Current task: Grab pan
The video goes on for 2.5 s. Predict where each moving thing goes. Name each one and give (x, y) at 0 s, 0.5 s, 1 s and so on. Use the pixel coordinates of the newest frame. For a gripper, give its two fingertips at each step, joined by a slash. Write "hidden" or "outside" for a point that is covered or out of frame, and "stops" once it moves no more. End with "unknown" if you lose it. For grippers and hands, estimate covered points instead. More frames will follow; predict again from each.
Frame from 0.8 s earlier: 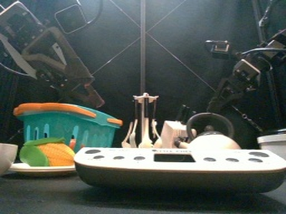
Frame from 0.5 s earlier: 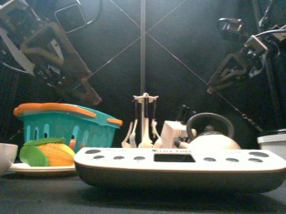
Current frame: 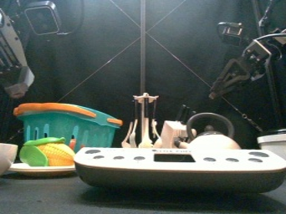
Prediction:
left gripper: (16, 96)/(0, 63) (74, 58)/(67, 19) (82, 14)/(76, 3) (82, 8)/(76, 0) (72, 40)/(64, 5) (32, 93)/(16, 58)
right gripper: (213, 98)/(210, 96) (213, 101)/(211, 99) (213, 108)/(211, 106) (214, 113)/(211, 111) (214, 115)/(211, 113) (214, 120)/(211, 117)

